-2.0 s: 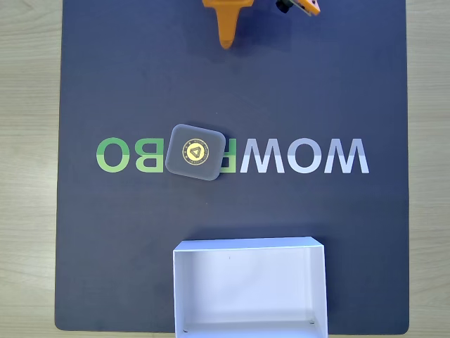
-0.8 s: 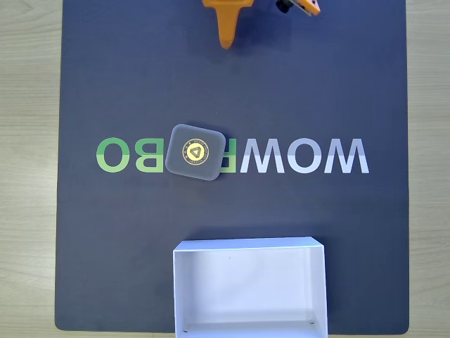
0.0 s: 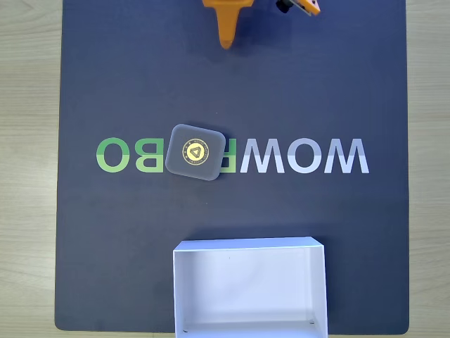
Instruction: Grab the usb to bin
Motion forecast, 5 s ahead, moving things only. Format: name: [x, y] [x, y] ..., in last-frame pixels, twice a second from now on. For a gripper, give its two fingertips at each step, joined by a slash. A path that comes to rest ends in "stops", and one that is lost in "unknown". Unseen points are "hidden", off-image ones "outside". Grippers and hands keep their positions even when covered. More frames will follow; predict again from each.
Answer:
dark square case with gold logo: [196, 152] [196, 152] [196, 152] [196, 152] [196, 152] [196, 152] [196, 152] [196, 152] [195, 153] [195, 153] [176, 163]
gripper: [227, 46]/[227, 46] [227, 46]/[227, 45] [227, 59]/[227, 59] [227, 110]/[227, 110] [195, 133]/[195, 133] [193, 125]/[193, 73] [209, 117]/[205, 55] [206, 127]/[203, 67] [206, 127]/[204, 82] [205, 133]/[203, 98] [199, 151]/[196, 110]

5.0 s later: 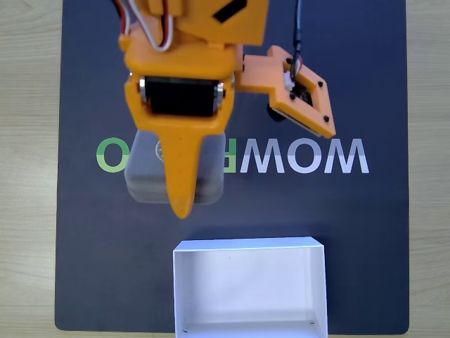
dark square case with gold logo: [176, 163] [235, 191] [255, 304] [258, 305] [262, 304] [267, 300] stops
gripper: [199, 151]/[196, 110] [241, 167]/[230, 126] [261, 283]/[249, 241] [266, 289]/[254, 249] [266, 290]/[254, 250] [267, 289]/[248, 231] [278, 316]/[257, 256] [266, 206]/[265, 205] [246, 88]/[246, 88] [239, 52]/[239, 52] [236, 45]/[236, 45]

